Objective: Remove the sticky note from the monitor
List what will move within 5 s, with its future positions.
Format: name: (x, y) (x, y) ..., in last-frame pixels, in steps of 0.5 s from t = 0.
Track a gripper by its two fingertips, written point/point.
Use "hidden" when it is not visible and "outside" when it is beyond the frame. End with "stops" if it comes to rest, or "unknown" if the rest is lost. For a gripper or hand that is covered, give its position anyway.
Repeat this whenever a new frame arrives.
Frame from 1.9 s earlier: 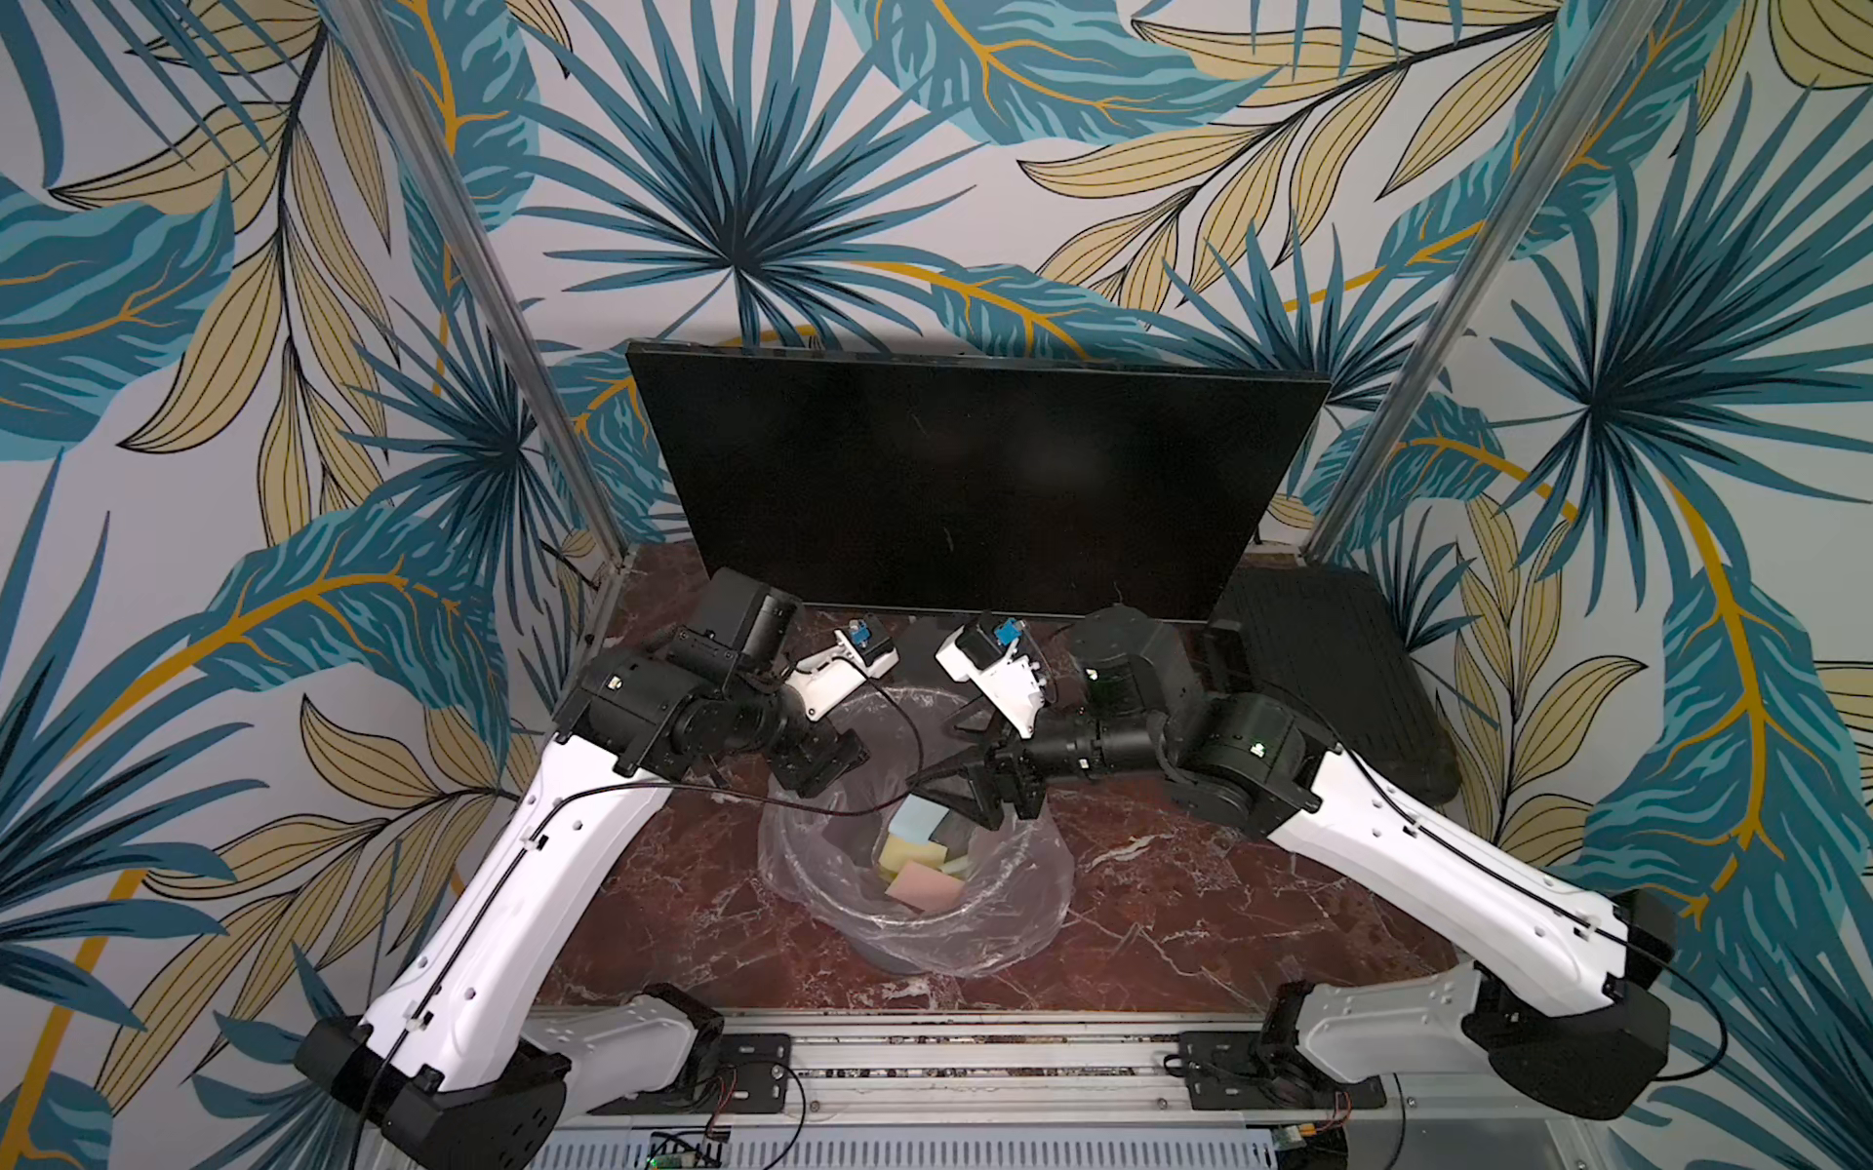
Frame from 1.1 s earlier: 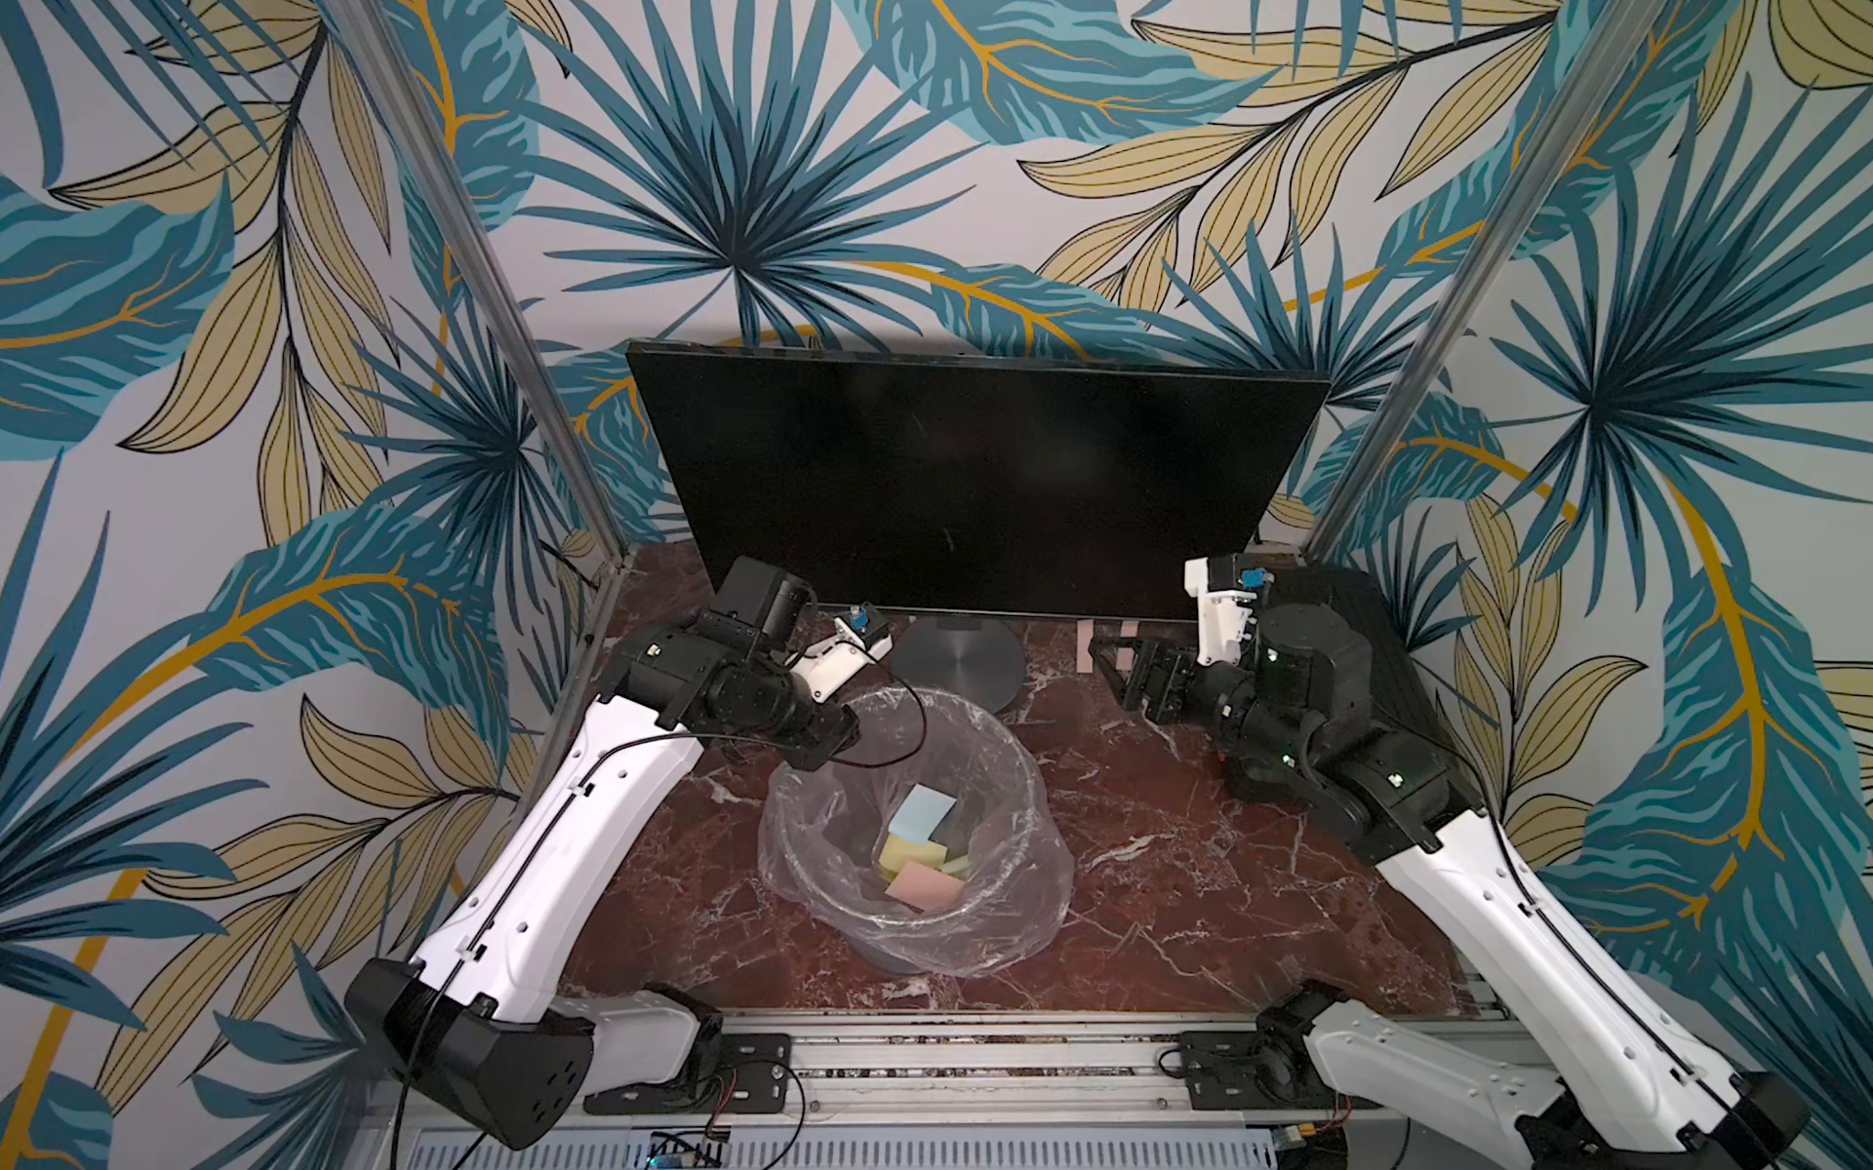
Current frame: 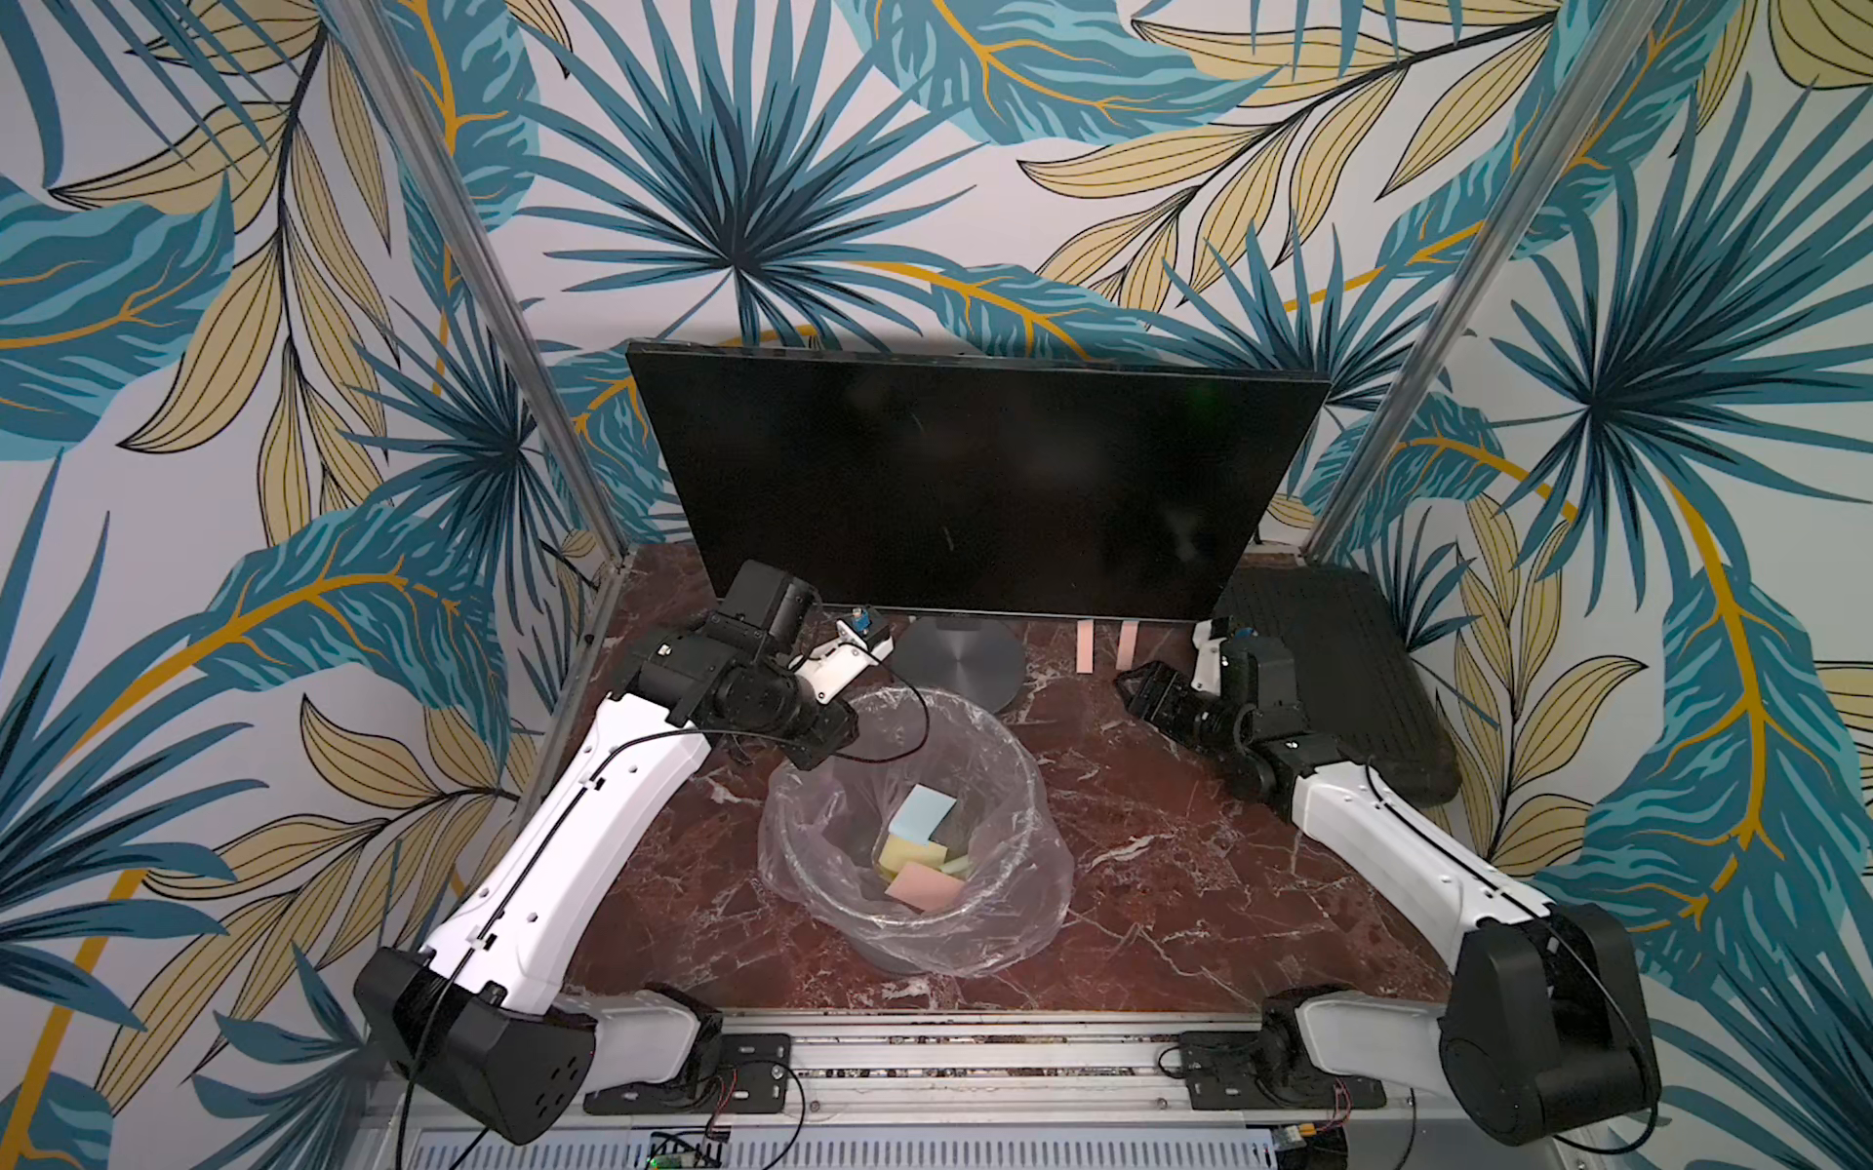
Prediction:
pink sticky note: (1127, 643) (1127, 643) (1127, 643) (1127, 643) (1127, 641) (1128, 641) (1144, 639) (1146, 646) (1132, 647) (1015, 707) hidden
robot's right gripper: (1117, 677)/(1155, 699) (1115, 662)/(1155, 677) (1106, 649)/(1146, 659) (1106, 653)/(1142, 662) (1106, 644)/(1142, 652) (1119, 647)/(1133, 650) (1136, 653)/(1136, 653) (1133, 676)/(1133, 676) (1124, 680)/(1124, 680) (1021, 717)/(1021, 717) (945, 816)/(962, 787)

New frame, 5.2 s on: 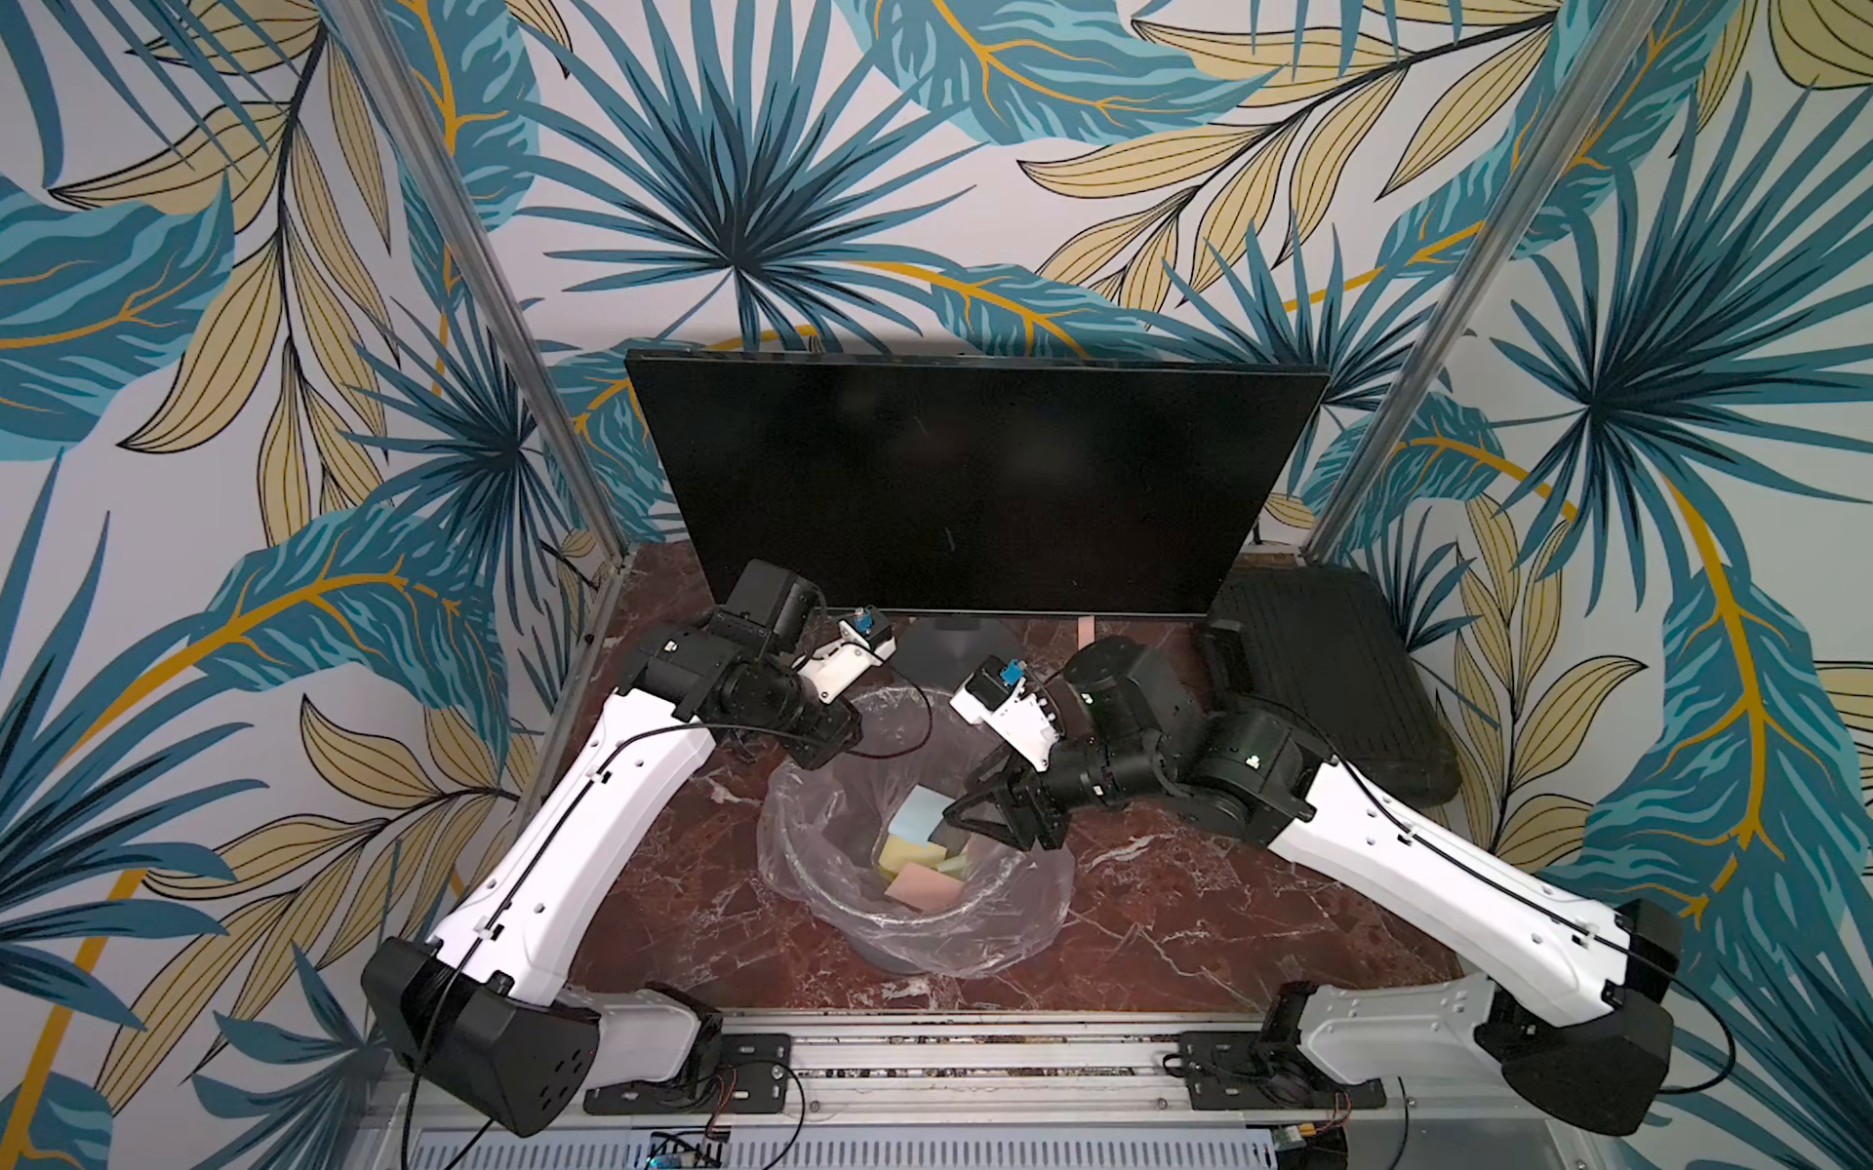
pink sticky note: (1086, 643) (1086, 643) (1086, 643) (1086, 643) (1086, 643) (1086, 643) (1086, 643) (1093, 646) (1120, 653) (1148, 675) (1144, 692)
robot's right gripper: (945, 816)/(962, 785) (1001, 727)/(1035, 697) (1066, 698)/(1130, 687) (1058, 677)/(1124, 669) (1059, 650)/(1121, 646) (1064, 651)/(1120, 647) (1073, 646)/(1116, 643) (1093, 646)/(1094, 646) (1106, 651)/(1107, 651) (1132, 691)/(1132, 691) (1125, 718)/(1125, 718)

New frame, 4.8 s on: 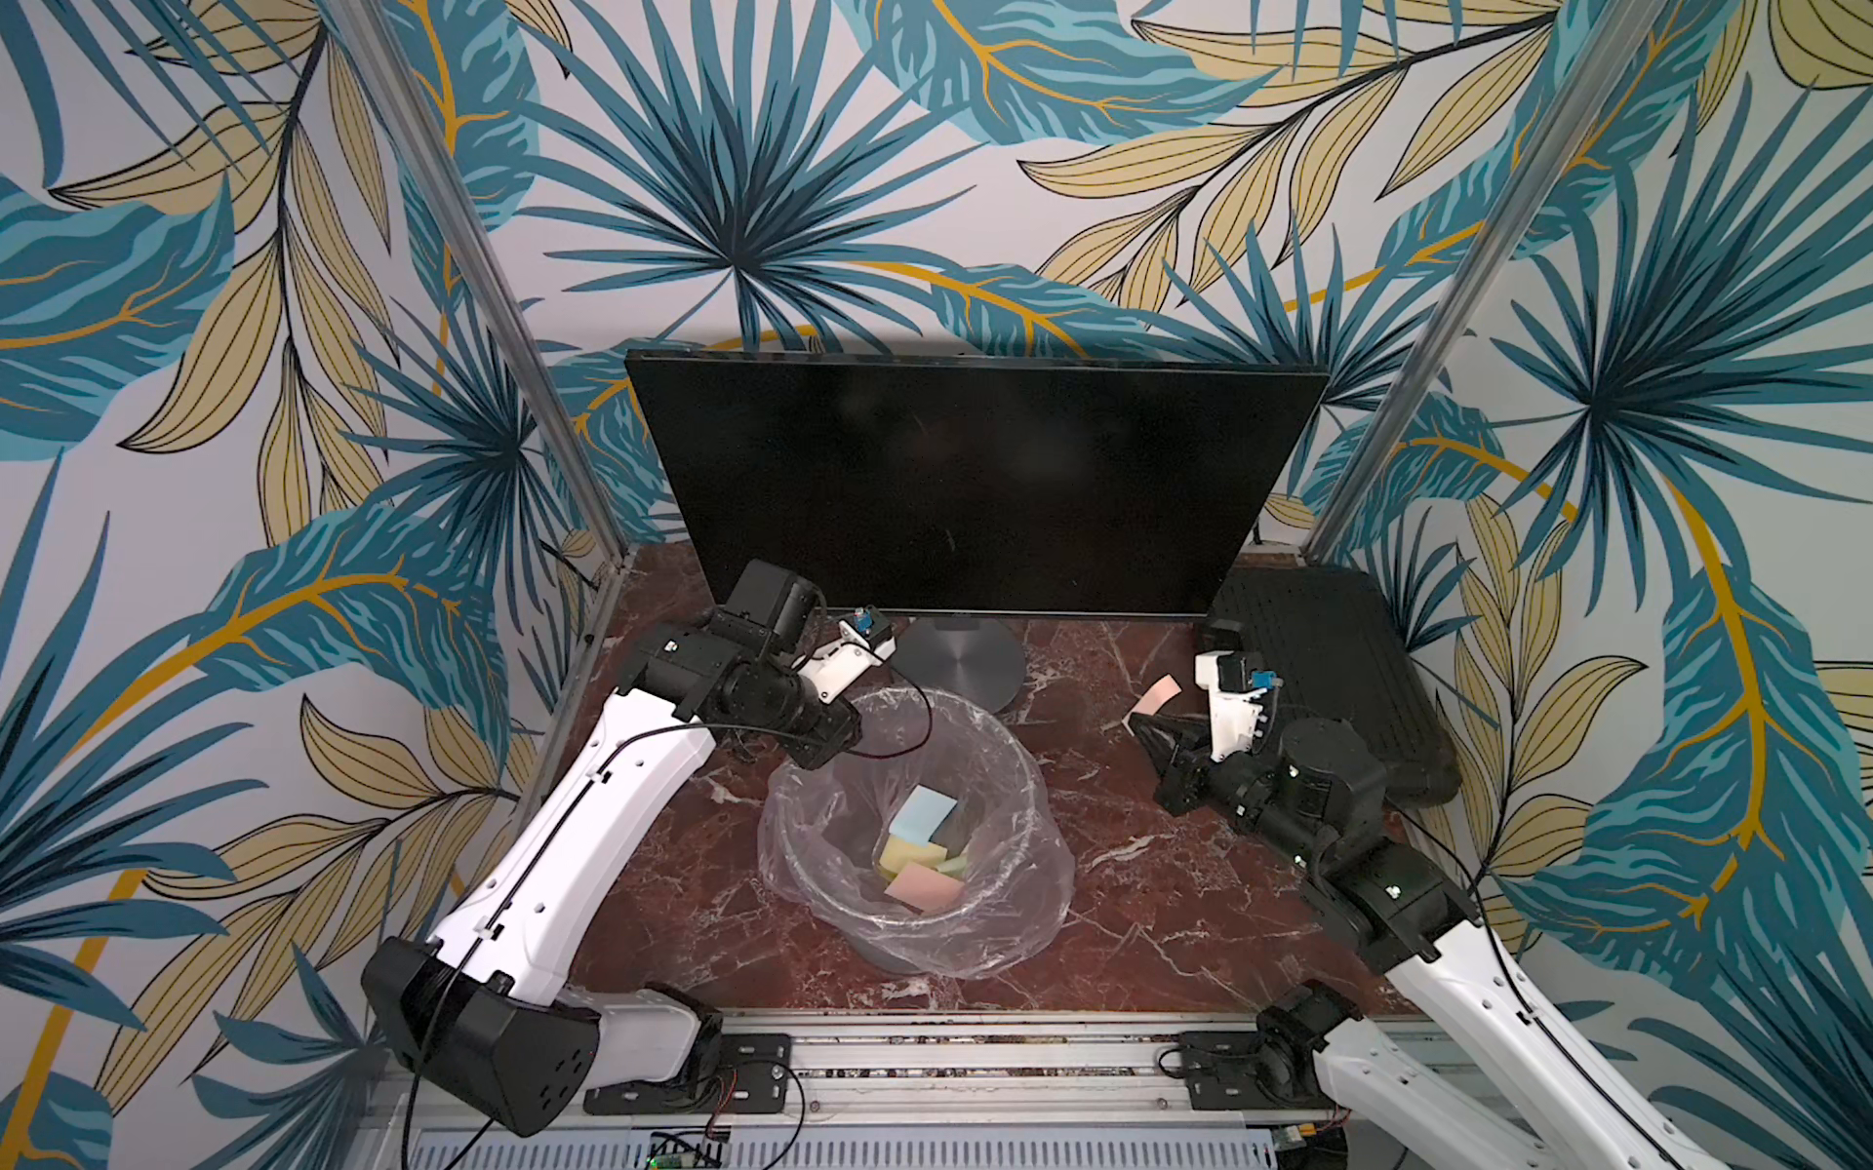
pink sticky note: (1153, 699) (1125, 684) (1014, 720) (944, 807) (903, 844) (897, 832) (895, 824) hidden hidden hidden hidden
robot's left gripper: (832, 714)/(856, 738) (832, 714)/(856, 738) (833, 714)/(856, 738) (833, 714)/(856, 738) (831, 712)/(859, 741) (825, 668)/(877, 740) (866, 722)/(905, 797) (860, 747)/(892, 828) (825, 695)/(874, 770) (742, 612)/(817, 659) (644, 660)/(724, 671)
robot's right gripper: (1130, 720)/(1131, 720) (1108, 701)/(1108, 701) (998, 751)/(998, 751) (913, 853)/(931, 803) (915, 832)/(943, 772) (908, 821)/(936, 762) (903, 809)/(931, 750) (916, 768)/(954, 718) (938, 741)/(980, 695) (1080, 644)/(1141, 632) (1180, 676)/(1262, 685)

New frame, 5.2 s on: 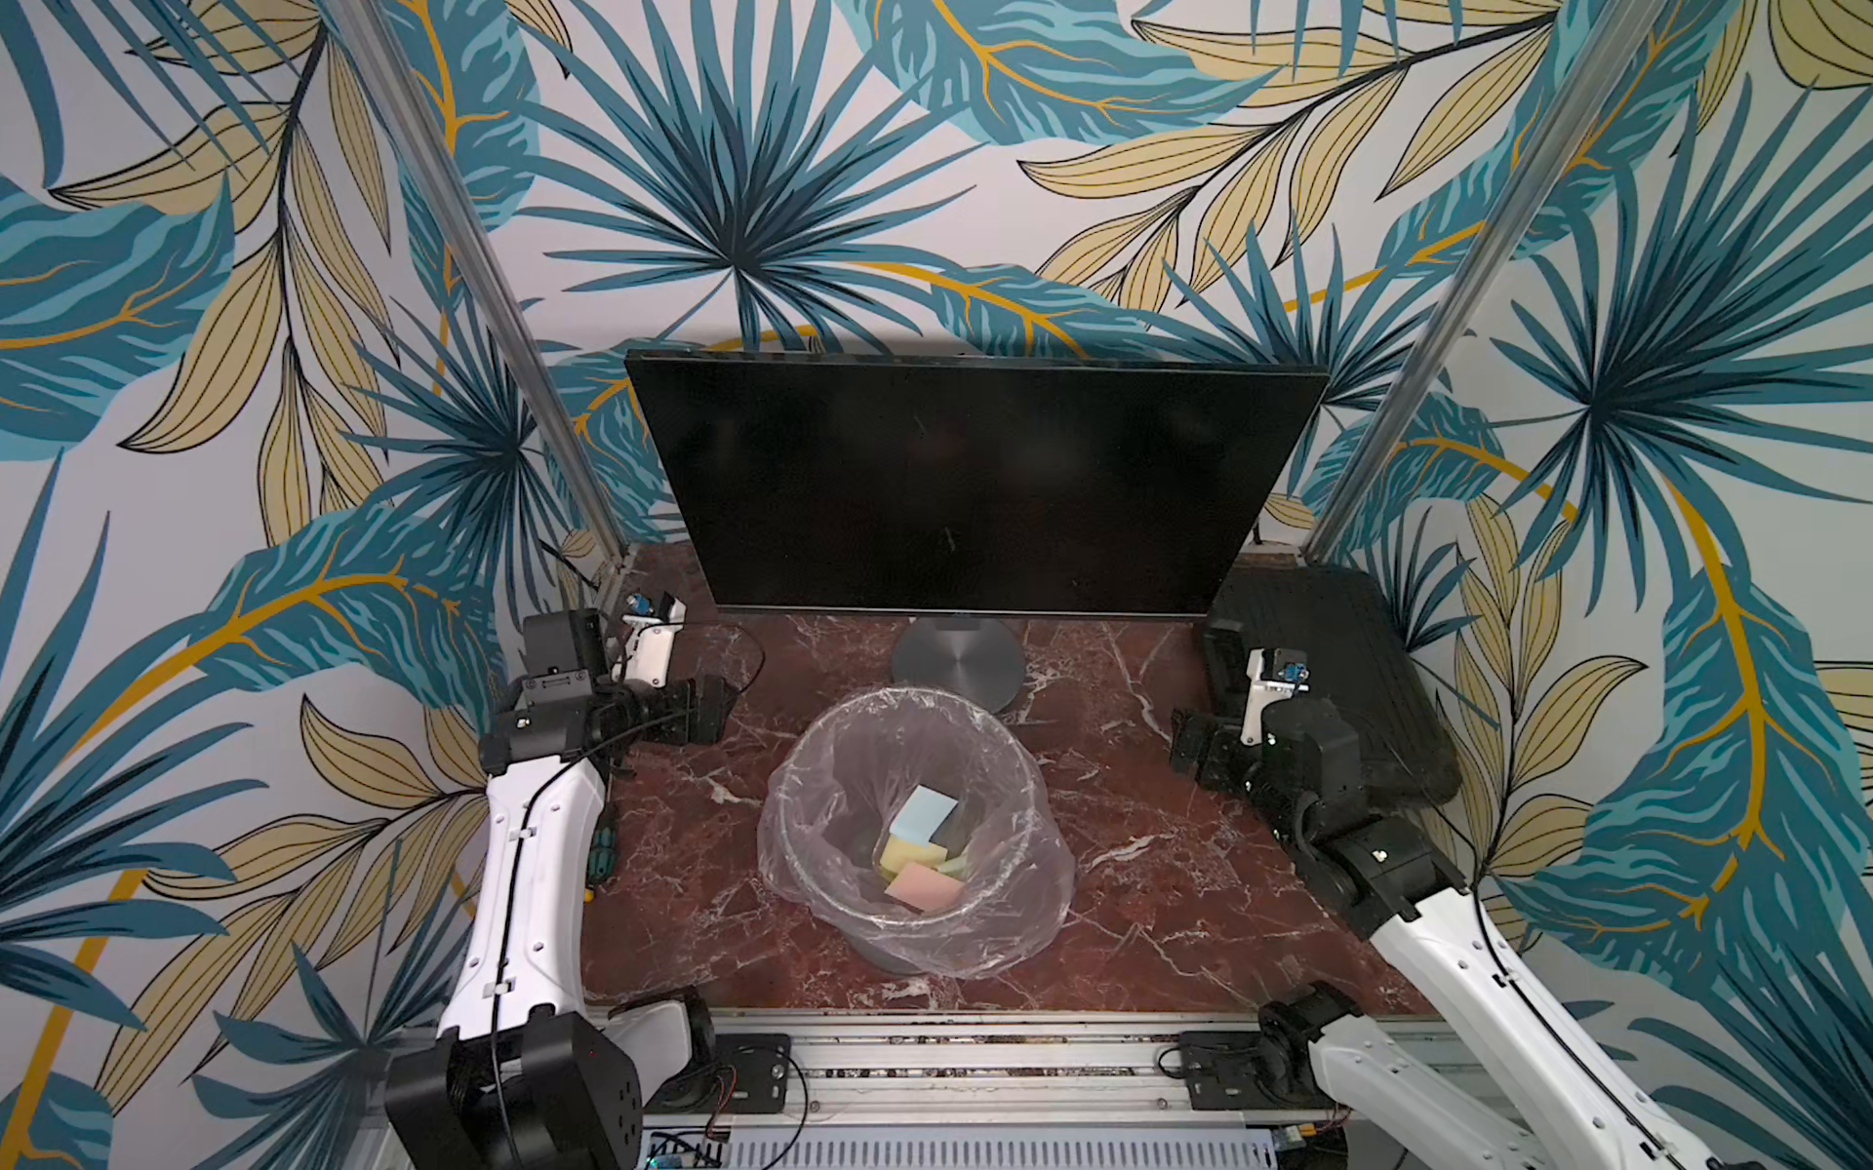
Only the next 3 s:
robot's left gripper: (653, 685)/(730, 694) (671, 706)/(743, 716) (706, 698)/(777, 711) stops

